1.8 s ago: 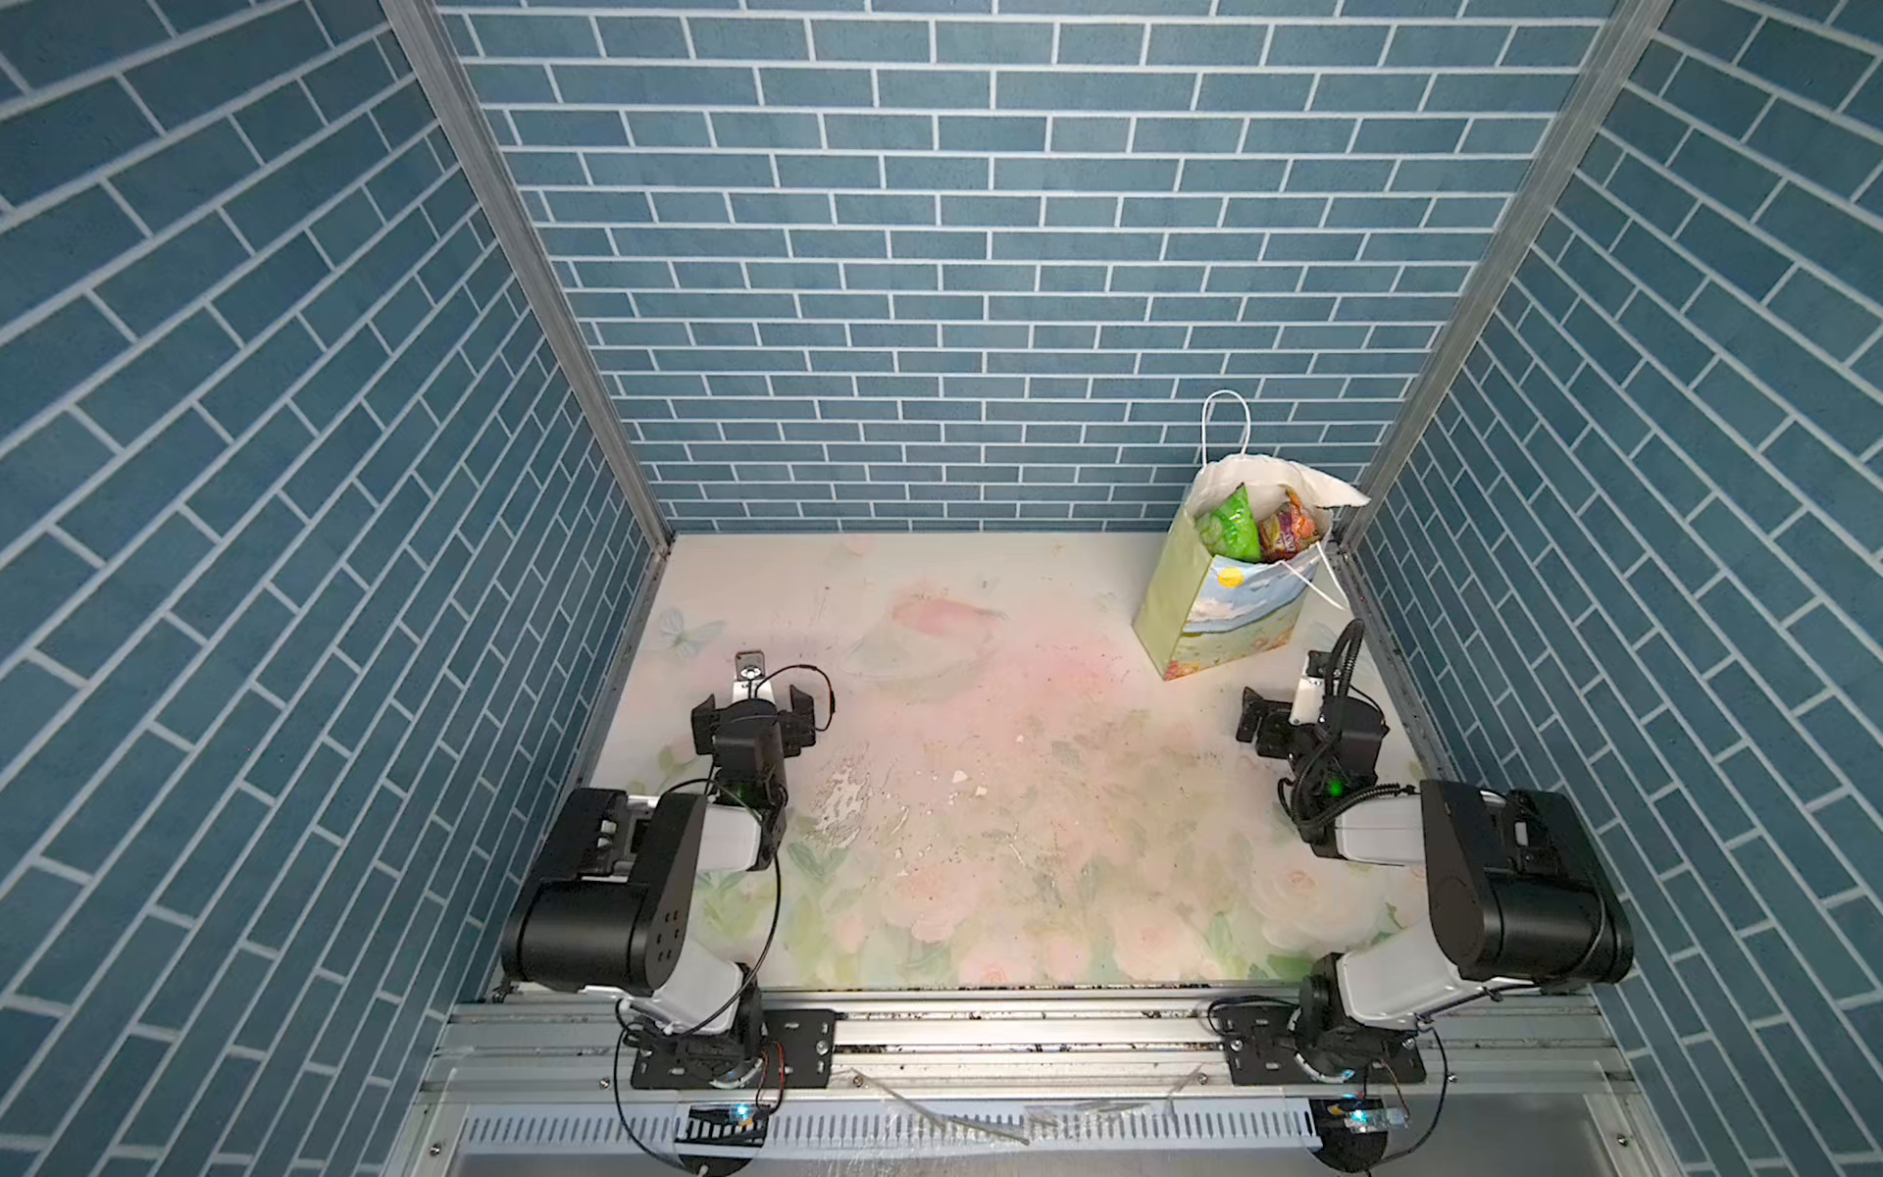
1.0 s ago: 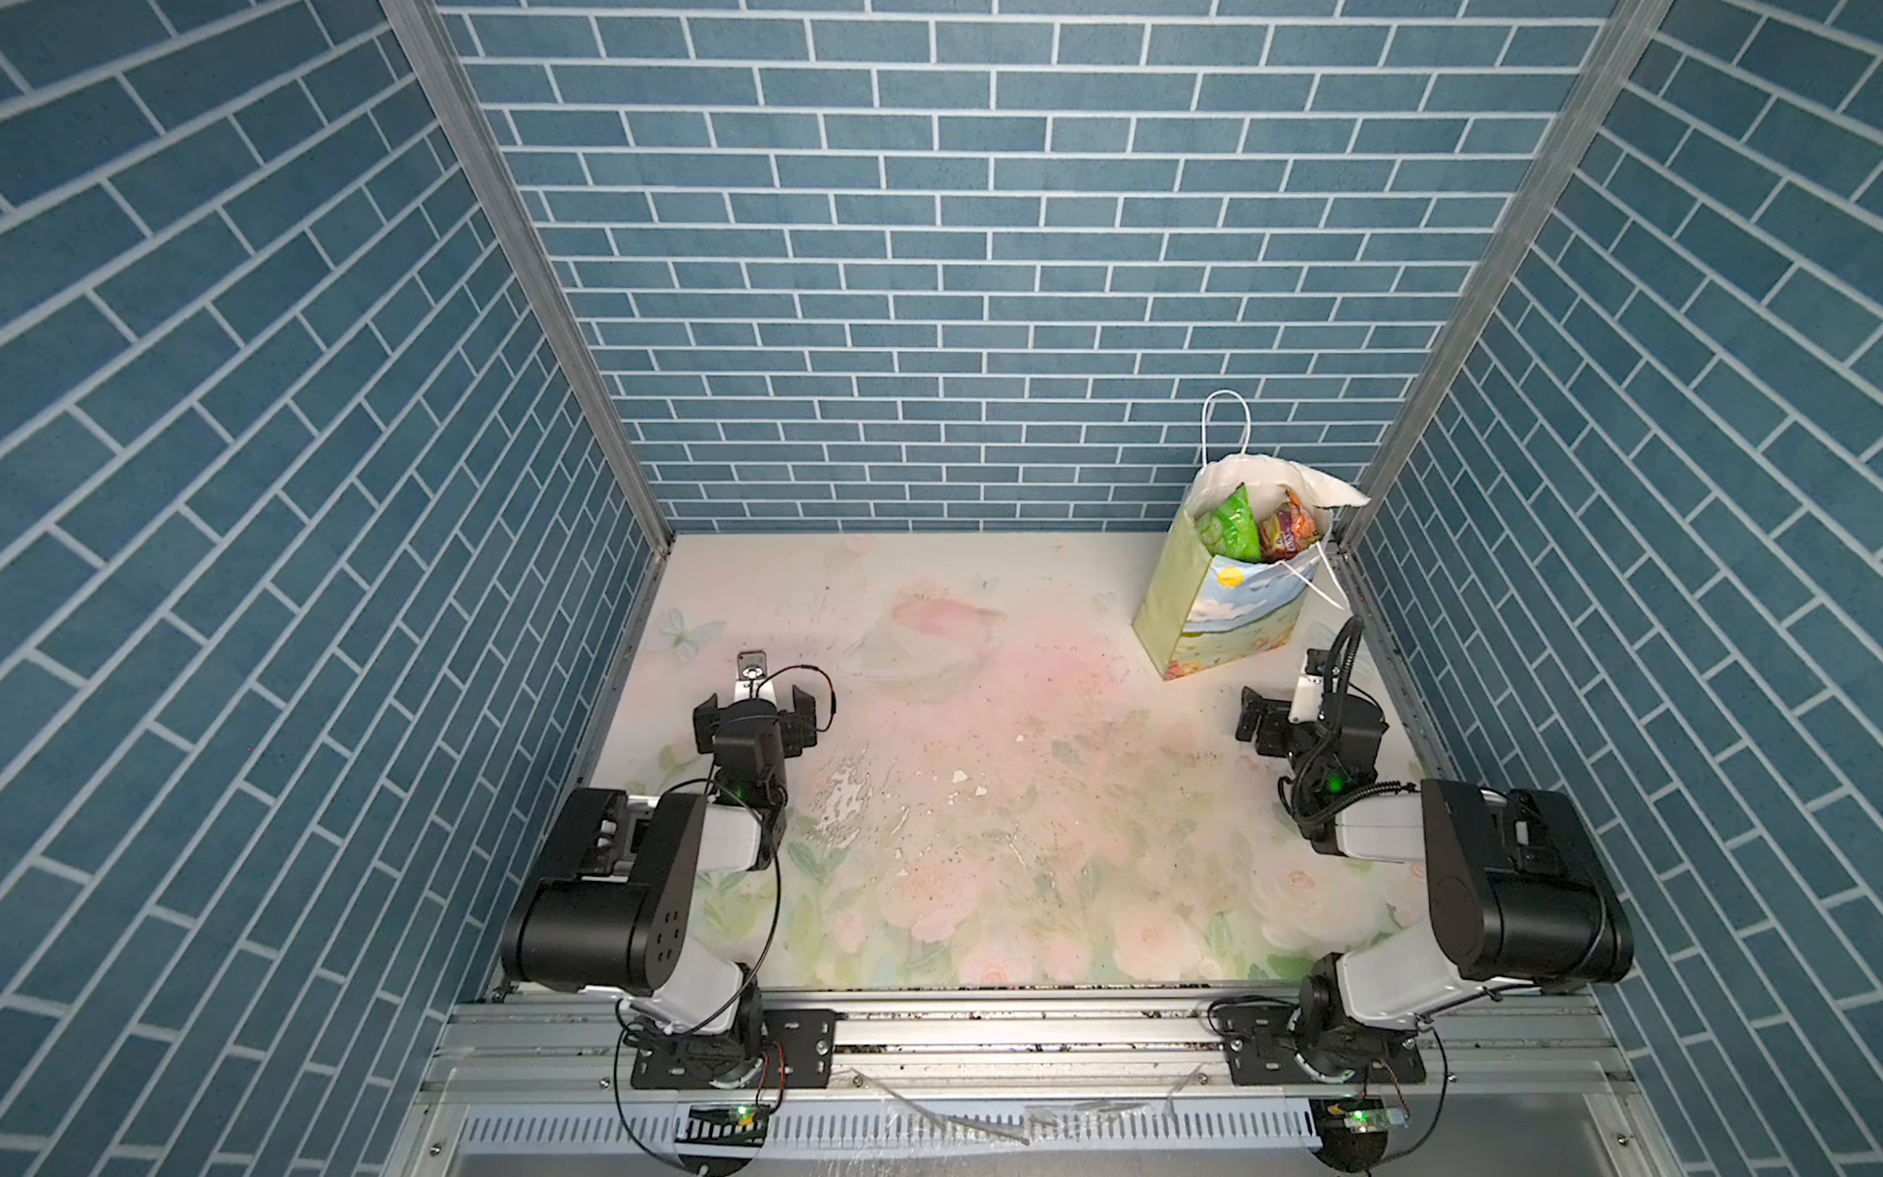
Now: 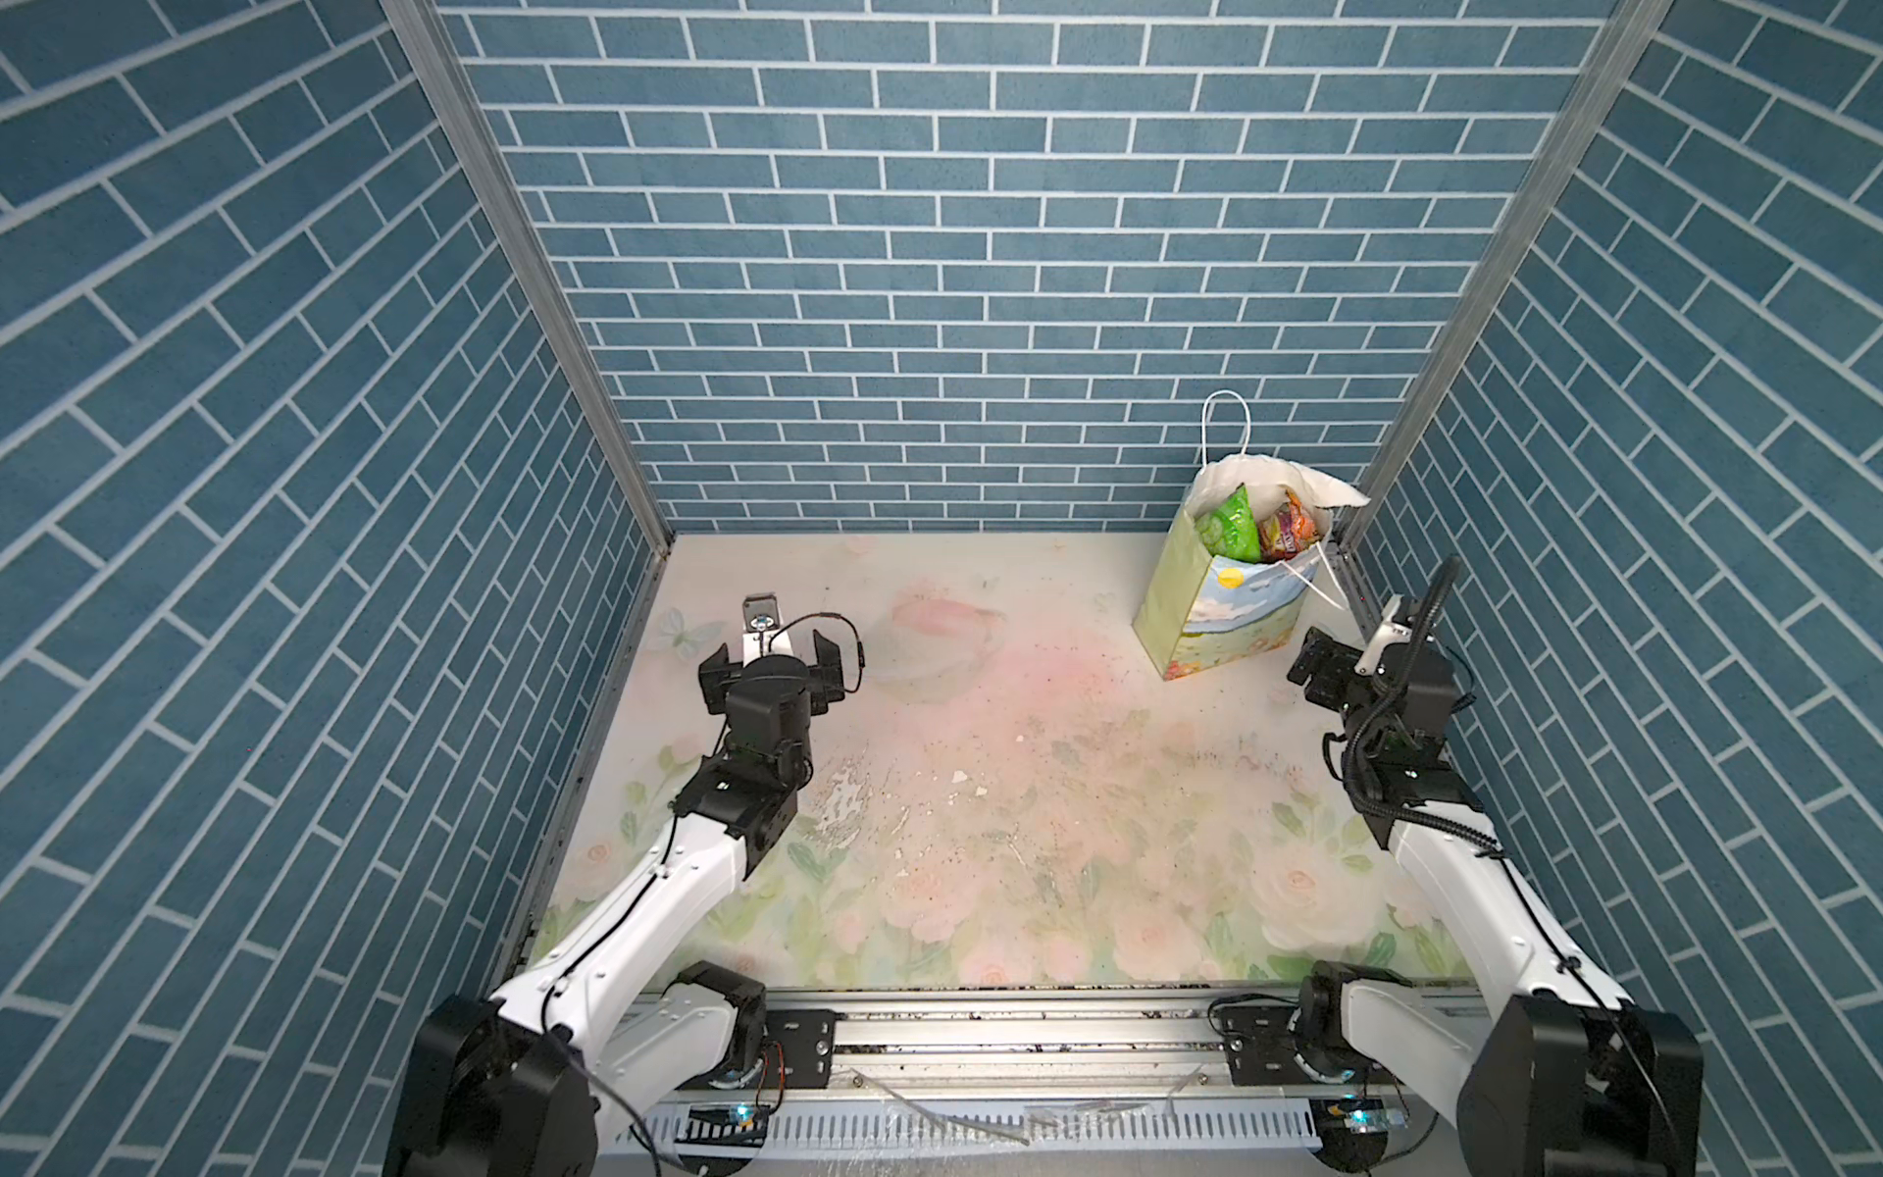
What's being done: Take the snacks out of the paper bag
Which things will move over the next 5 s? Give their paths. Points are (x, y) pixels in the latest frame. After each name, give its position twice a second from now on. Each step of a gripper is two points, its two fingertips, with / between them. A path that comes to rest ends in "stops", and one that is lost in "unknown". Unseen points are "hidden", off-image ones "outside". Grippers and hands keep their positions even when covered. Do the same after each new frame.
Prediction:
paper bag: (1236, 568) (1236, 568) (1236, 568) (1236, 568) (1236, 568) (1234, 570) (1223, 579) (1213, 588) (1168, 614) (1105, 649) (1078, 668)
green chips bag: (1227, 530) (1227, 530) (1227, 530) (1227, 530) (1227, 530) (1225, 531) (1215, 539) (1204, 547) (1154, 577) (1086, 619) (1064, 647)
colourful Fox's candy packet: (1286, 527) (1286, 527) (1286, 527) (1286, 527) (1284, 527) (1281, 528) (1271, 536) (1260, 544) (1208, 569) (1138, 603) (1113, 625)
left gripper: (721, 644)/(821, 633) (779, 636)/(851, 635) (810, 636)/(865, 639) (815, 641)/(865, 644) (815, 641)/(867, 644) (817, 641)/(869, 644) (827, 641)/(876, 640) (837, 641)/(883, 637) (858, 639)/(896, 632) (886, 637)/(915, 629) (928, 642)/(957, 637)
right gripper: (1306, 630)/(1365, 647) (1302, 592)/(1347, 581) (1312, 550)/(1348, 521) (1329, 516)/(1360, 479) (1321, 522)/(1342, 499) (1311, 530)/(1322, 518) (1288, 547)/(1298, 535) (1265, 564)/(1275, 552) (1215, 591)/(1222, 581) (1153, 624)/(1159, 615) (1131, 646)/(1139, 636)

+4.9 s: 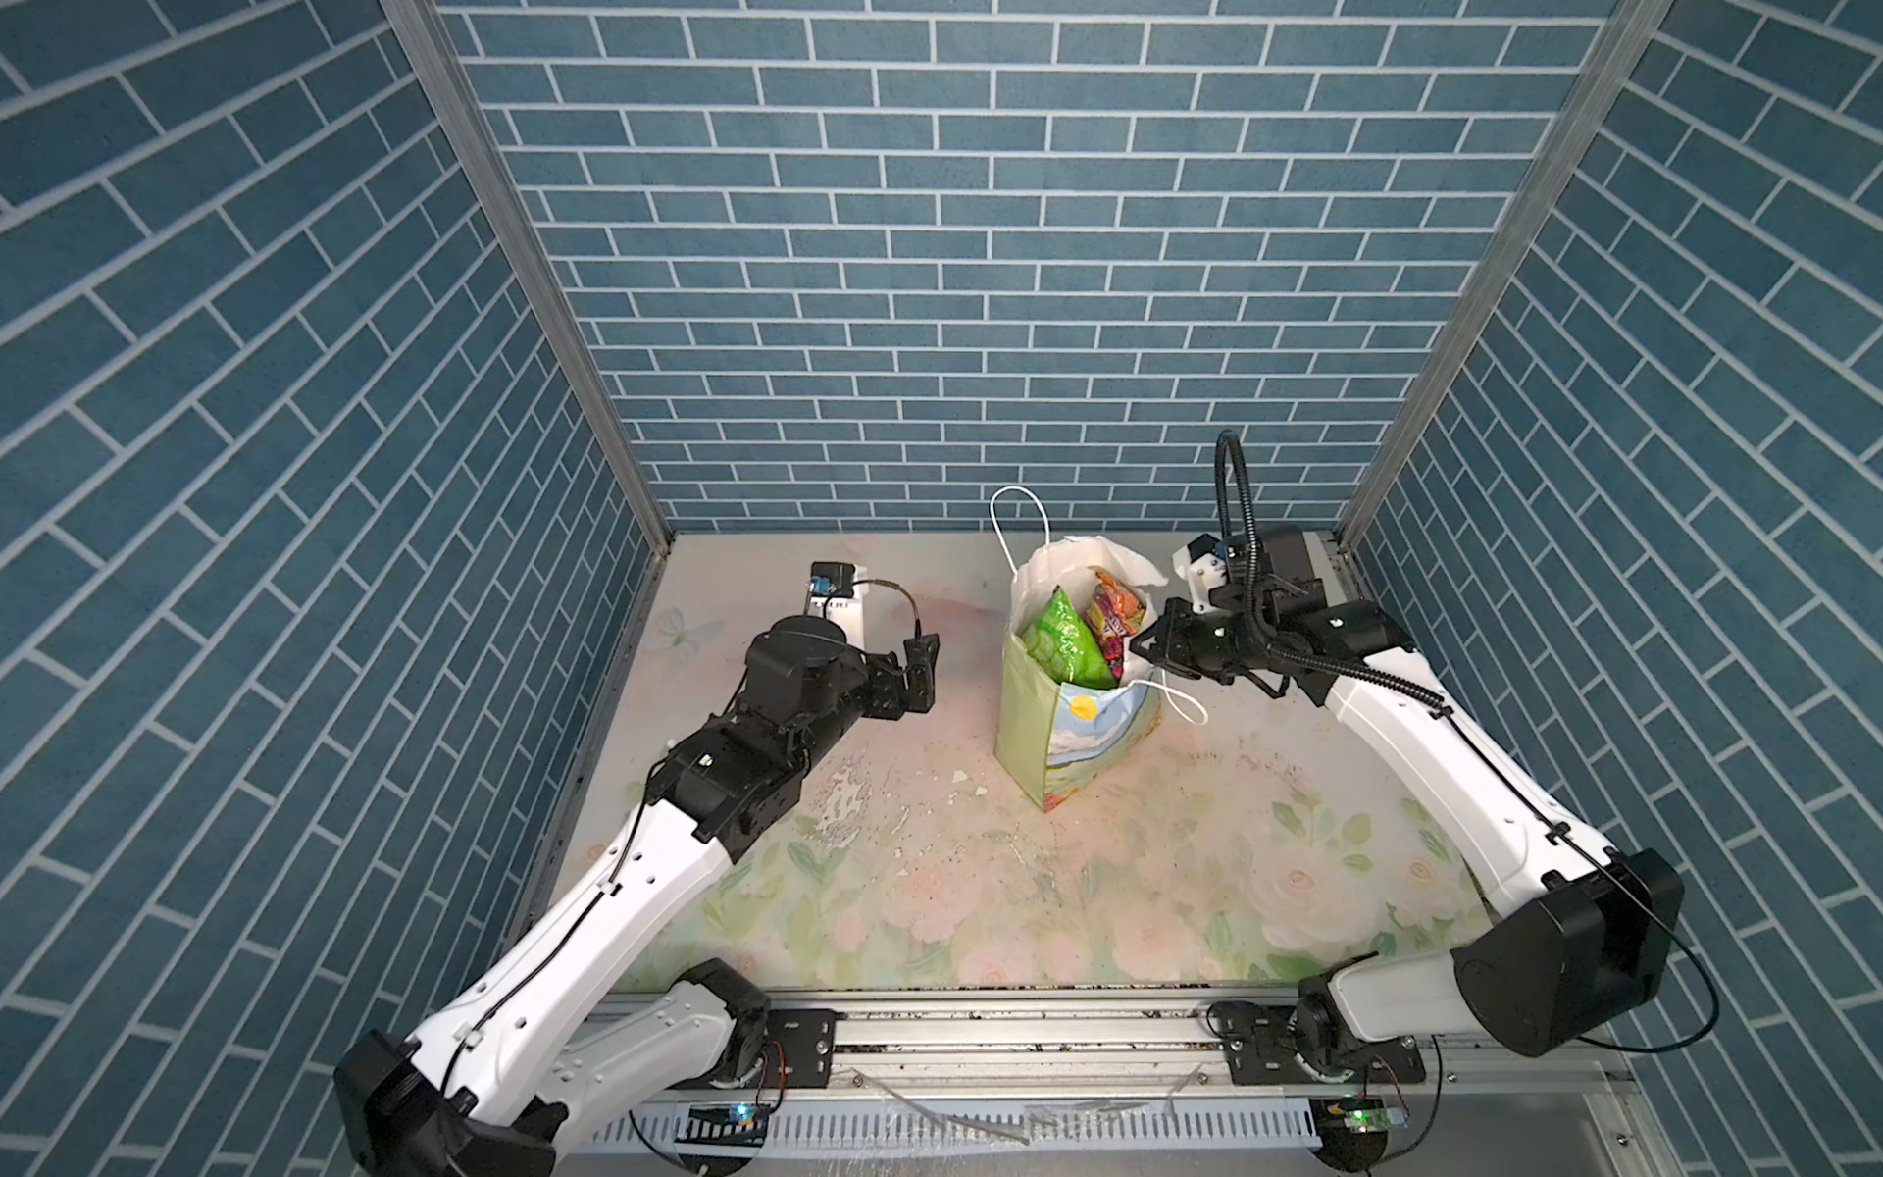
left gripper: (909, 641)/(938, 636) (1006, 644)/(1033, 642) (1068, 640)/(1094, 640) (1089, 636)/(1117, 638) (1080, 633)/(1112, 640) (1073, 630)/(1105, 639) (1077, 632)/(1102, 639) (1081, 633)/(1099, 639) (1085, 635)/(1095, 639) (1086, 628)/(1095, 631) (1086, 608)/(1094, 610)
right gripper: (1130, 647)/(1136, 639) (1136, 639)/(1152, 624) (1152, 655)/(1174, 656) (1172, 679)/(1194, 703) (1186, 691)/(1206, 719) (1193, 703)/(1210, 726) (1198, 711)/(1211, 730) stops

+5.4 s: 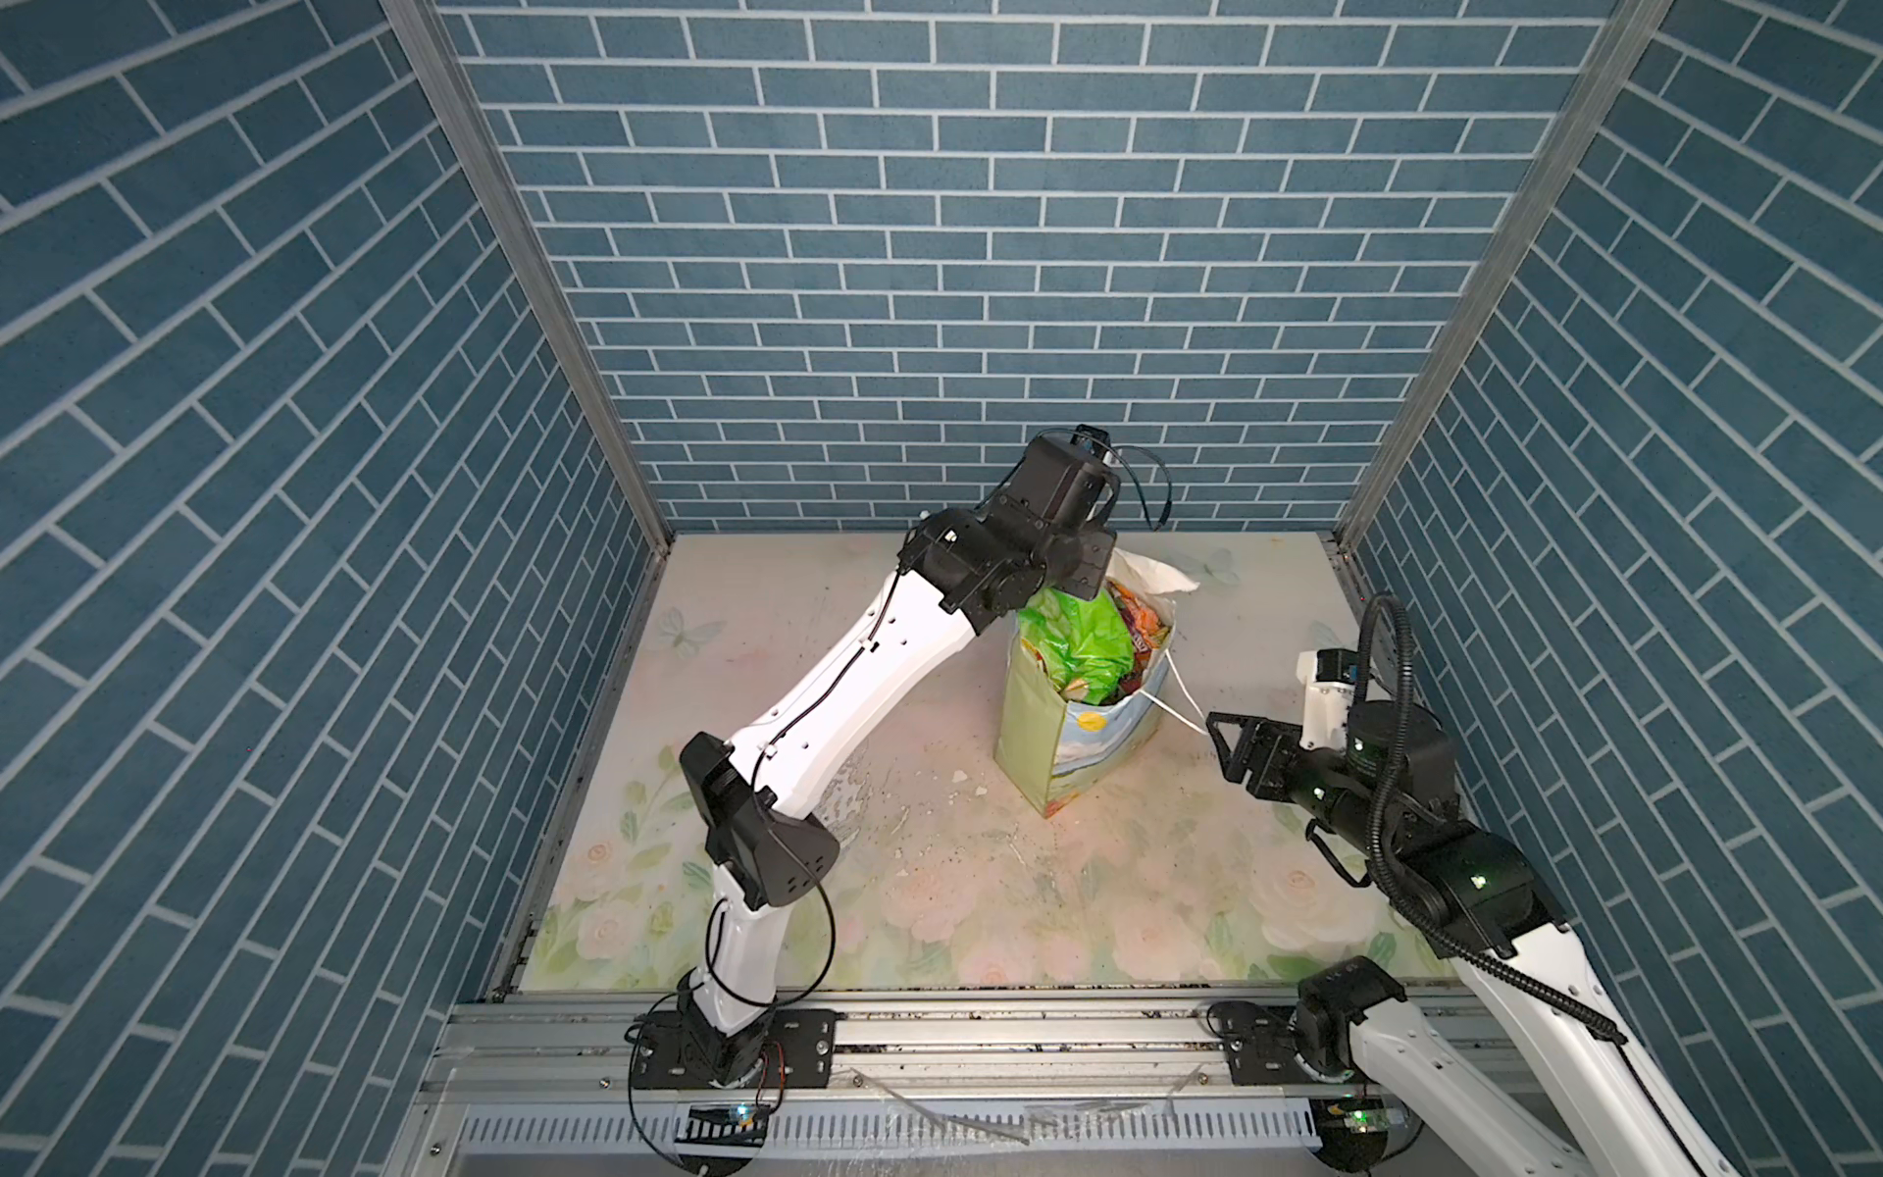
green chips bag: (1074, 639) (1071, 606) (1018, 562) (1003, 518) (812, 536) (838, 641) (821, 686) (777, 691) stops
left gripper: (1083, 588)/(1092, 591) (1086, 553)/(1095, 556) (1033, 509)/(1041, 512) (983, 456)/(992, 459) (830, 474)/(838, 477) (827, 588)/(835, 591) (803, 639)/(815, 639) (777, 630)/(830, 621) (780, 641)/(824, 639) (787, 676)/(824, 663) (832, 724)/(869, 711)
right gripper: (1206, 718)/(1215, 736) (1209, 721)/(1218, 739) (1206, 727)/(1212, 742) (1200, 739)/(1209, 739) (1200, 739)/(1209, 739) (1203, 727)/(1212, 730) (1197, 718)/(1206, 730) (1200, 700)/(1209, 721) (1195, 697)/(1203, 718) (1215, 678)/(1221, 704) (1212, 624)/(1218, 653)

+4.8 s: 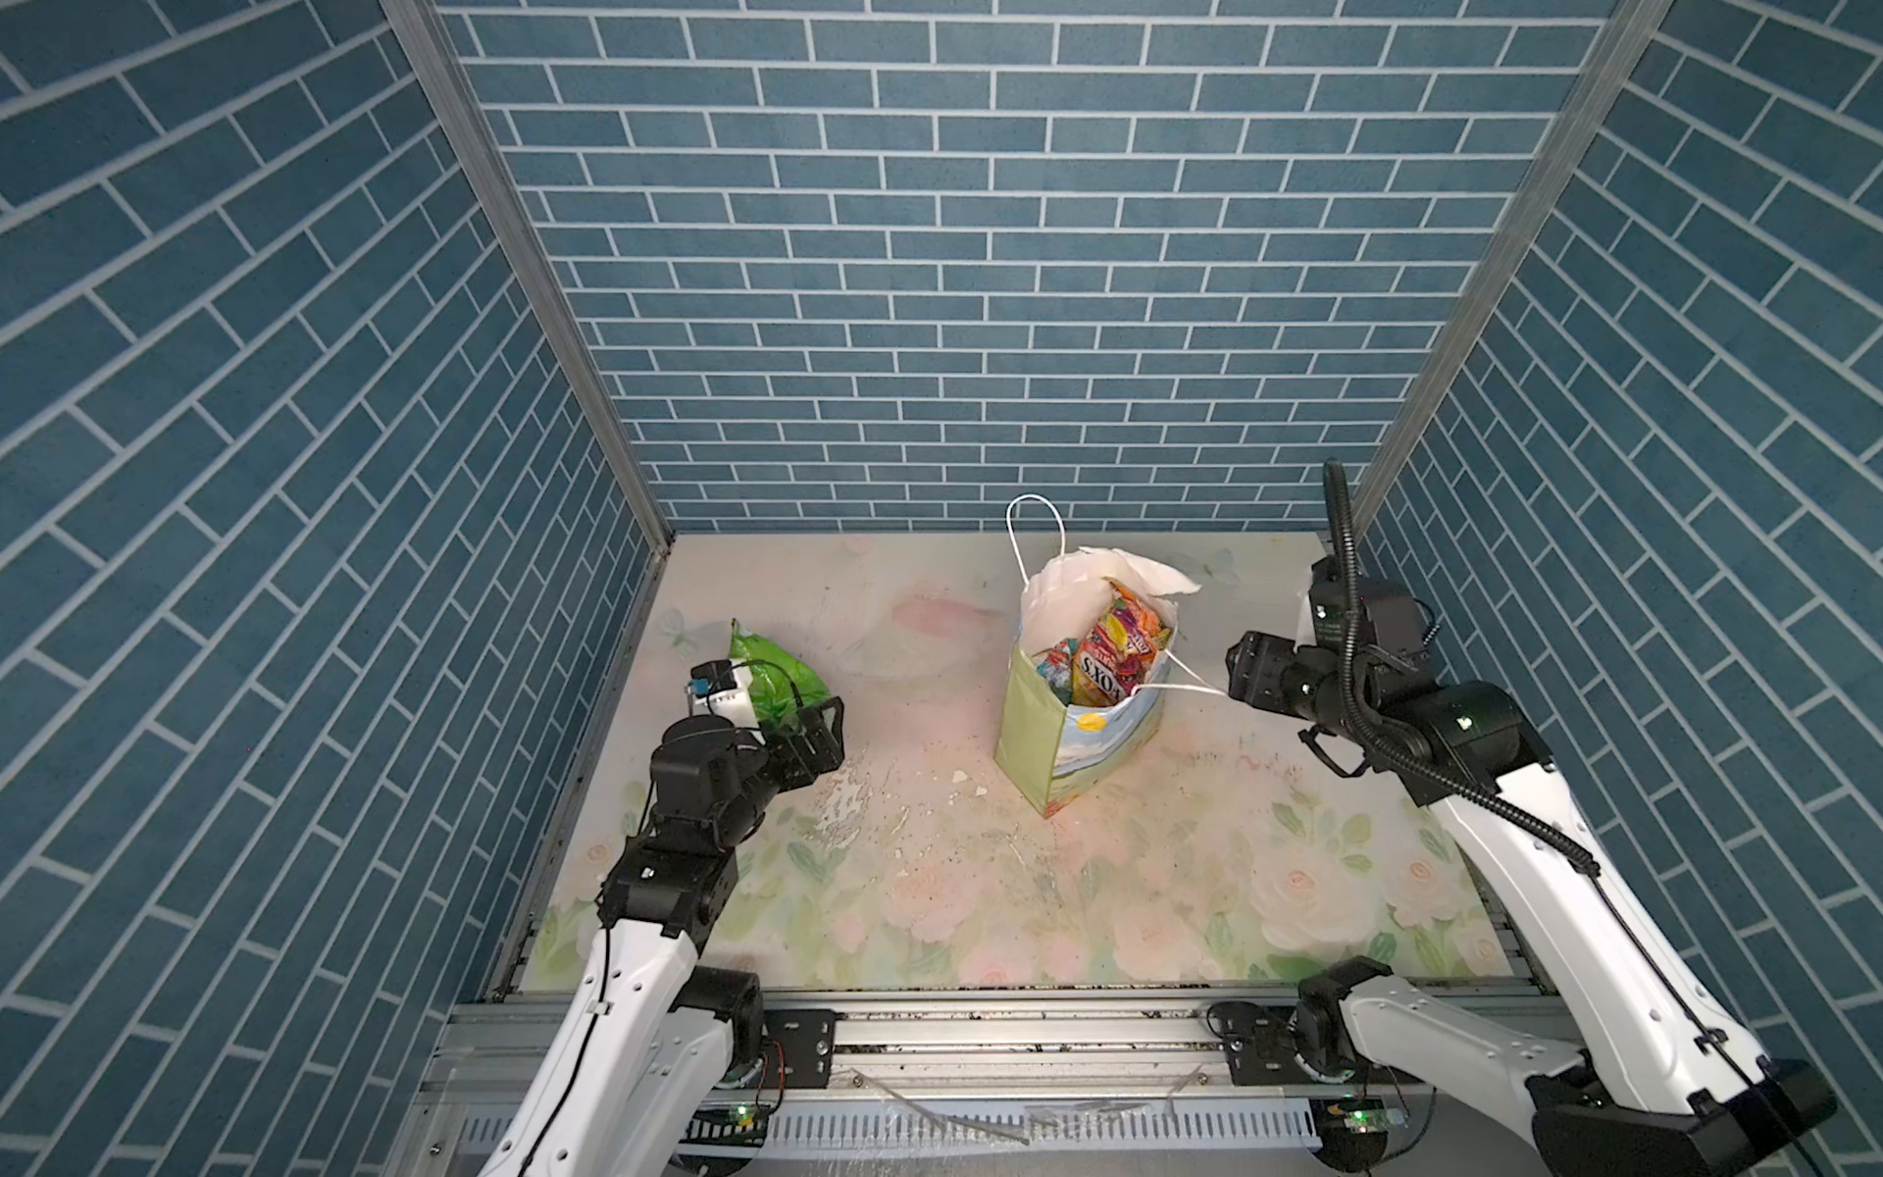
colourful Fox's candy packet: (1121, 644) (1121, 644) (1121, 648) (1121, 651) (1121, 653) (1118, 653) (1112, 641) (1109, 626) (1110, 607) (1114, 596) (1134, 583)
left gripper: (803, 715)/(842, 703) (874, 739)/(909, 724) (908, 732)/(942, 722) (937, 725)/(970, 719) stops
right gripper: (1227, 653)/(1230, 689) (1189, 580)/(1200, 600) (1148, 593)/(1164, 612) (1115, 604)/(1136, 622) (1115, 612)/(1136, 624) (1112, 618)/(1124, 621) (1113, 600)/(1124, 606) (1116, 585)/(1125, 591) (1120, 569)/(1128, 577) (1127, 558)/(1133, 566) (1155, 547)/(1161, 556)

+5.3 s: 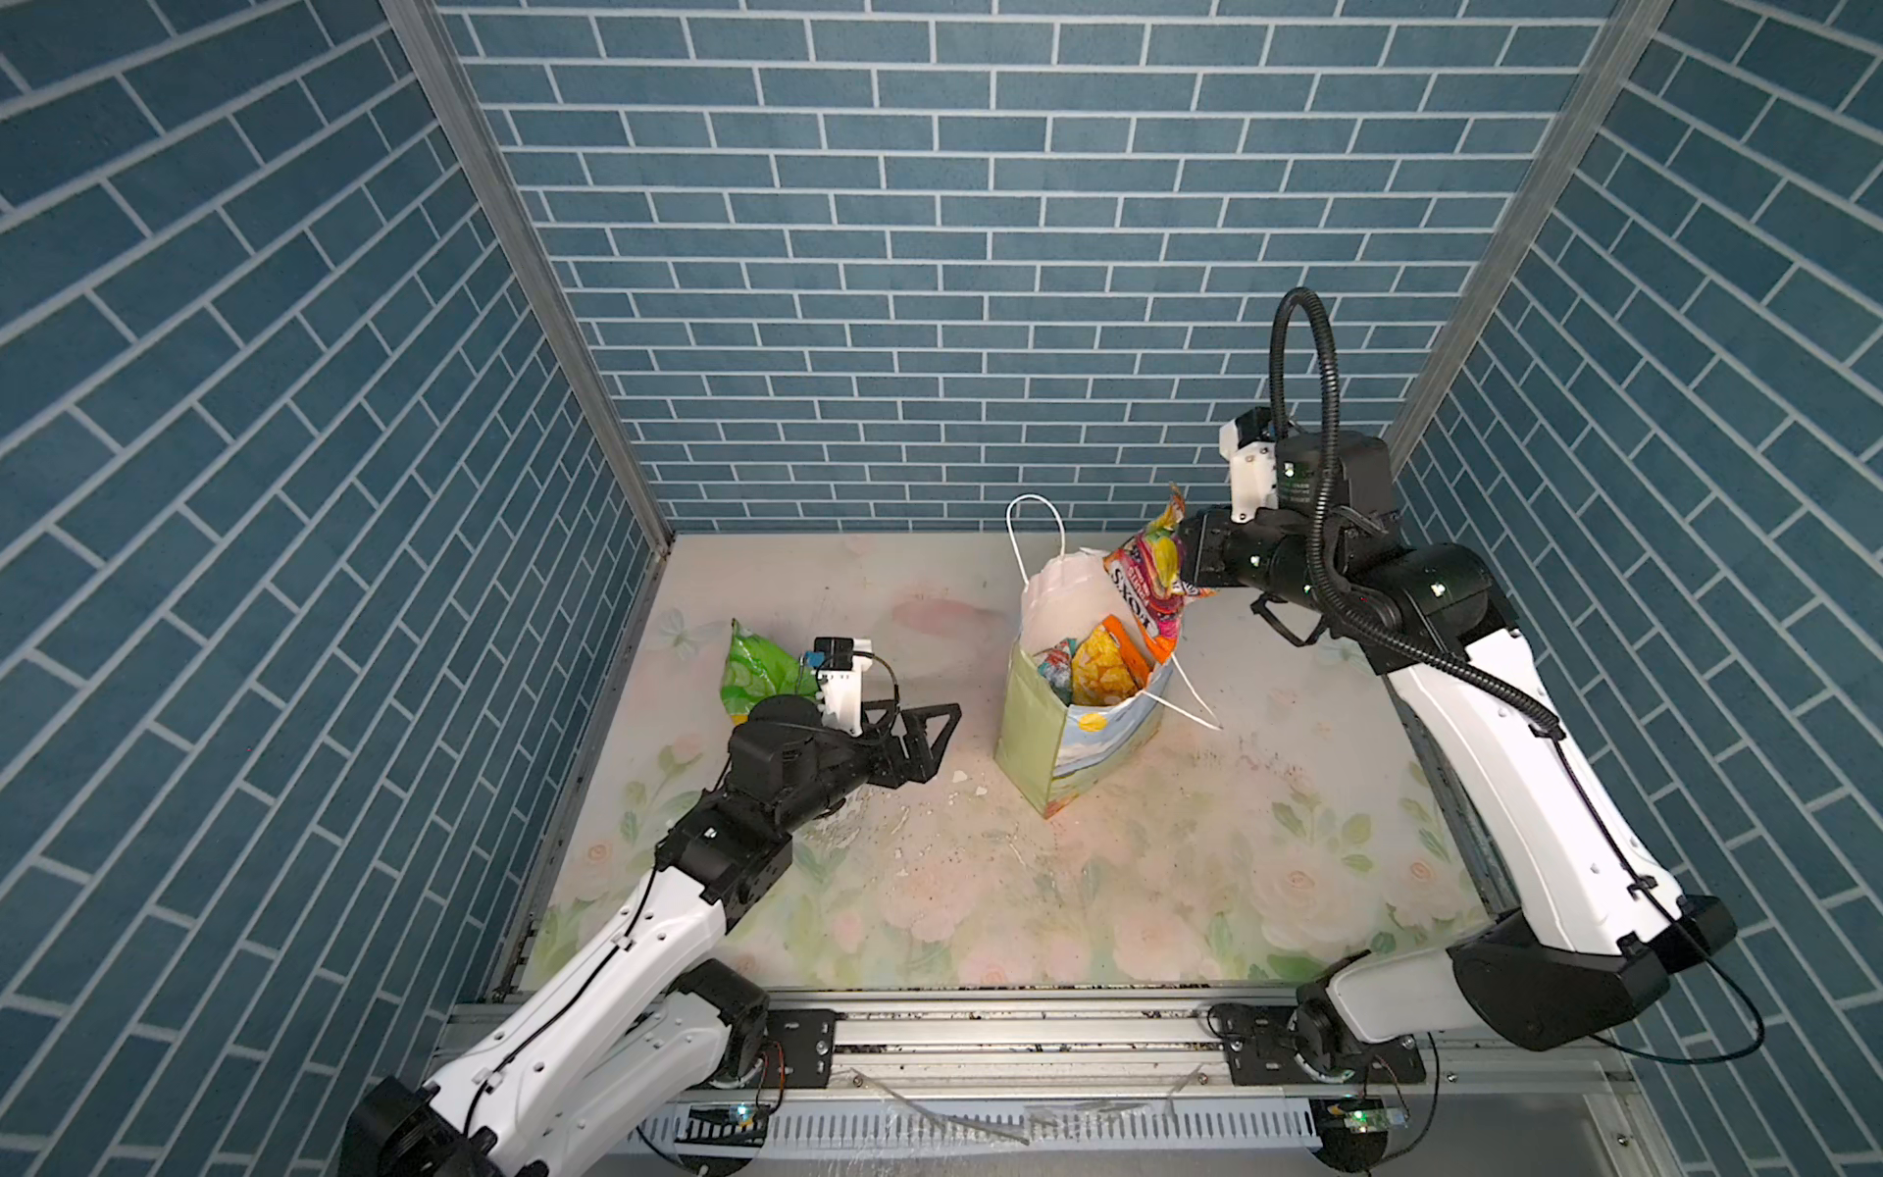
colourful Fox's candy packet: (1153, 574) (1189, 579) (1226, 583) (1254, 606) (1270, 665) (1256, 704) (1222, 708) stops
right gripper: (1180, 541)/(1186, 550) (1219, 547)/(1225, 556) (1253, 550)/(1259, 559) (1275, 573)/(1281, 582) (1283, 631)/(1291, 639) (1277, 677)/(1287, 687) (1252, 672)/(1279, 699) (1235, 639)/(1286, 692) (1220, 626)/(1273, 687) (1204, 576)/(1254, 625) (1148, 577)/(1184, 596)

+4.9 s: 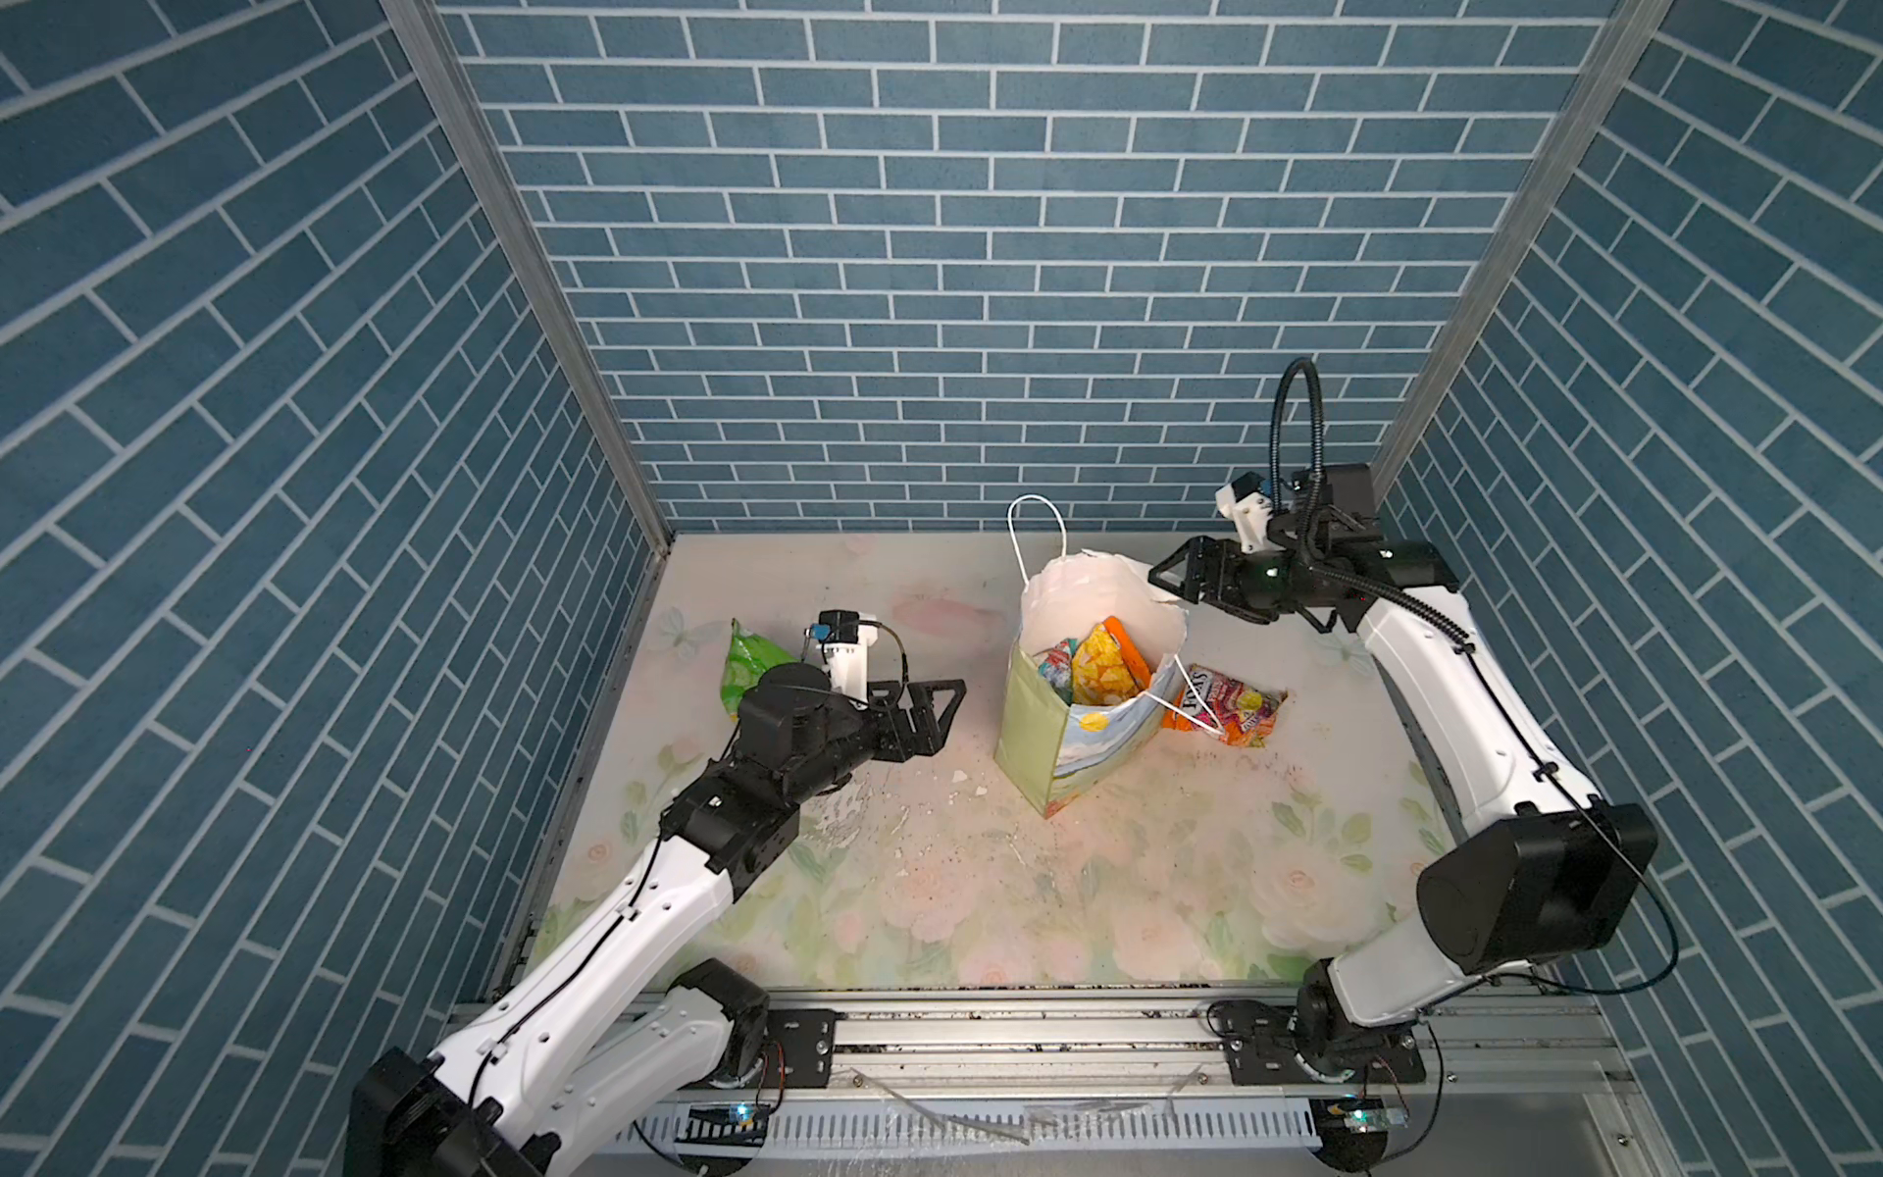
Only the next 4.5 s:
paper bag: (1089, 674) (1090, 674) (1091, 674) (1092, 674) (1086, 677) (1112, 639) (1106, 633) (1059, 653) (1051, 653) (1042, 653)
orange-yellow snack bag: (1109, 665) (1110, 665) (1111, 665) (1112, 665) (1109, 662) (1133, 633) (1121, 630) (1071, 653) (1053, 648) (1034, 643)
left gripper: (933, 689)/(965, 683) (933, 689)/(965, 684) (933, 689)/(965, 685) (933, 689)/(965, 686) (930, 691)/(962, 686) (930, 674)/(962, 668) (936, 656)/(971, 650) (938, 644)/(974, 639) stops
right gripper: (1148, 574)/(1186, 594) (1149, 588)/(1178, 604) (1151, 601)/(1170, 614) (1153, 615)/(1162, 624) (1164, 609)/(1173, 616) (1156, 547)/(1165, 553) (1124, 553)/(1133, 559) (1080, 568)/(1089, 574) (1066, 563)/(1076, 571) (1053, 558)/(1064, 569)

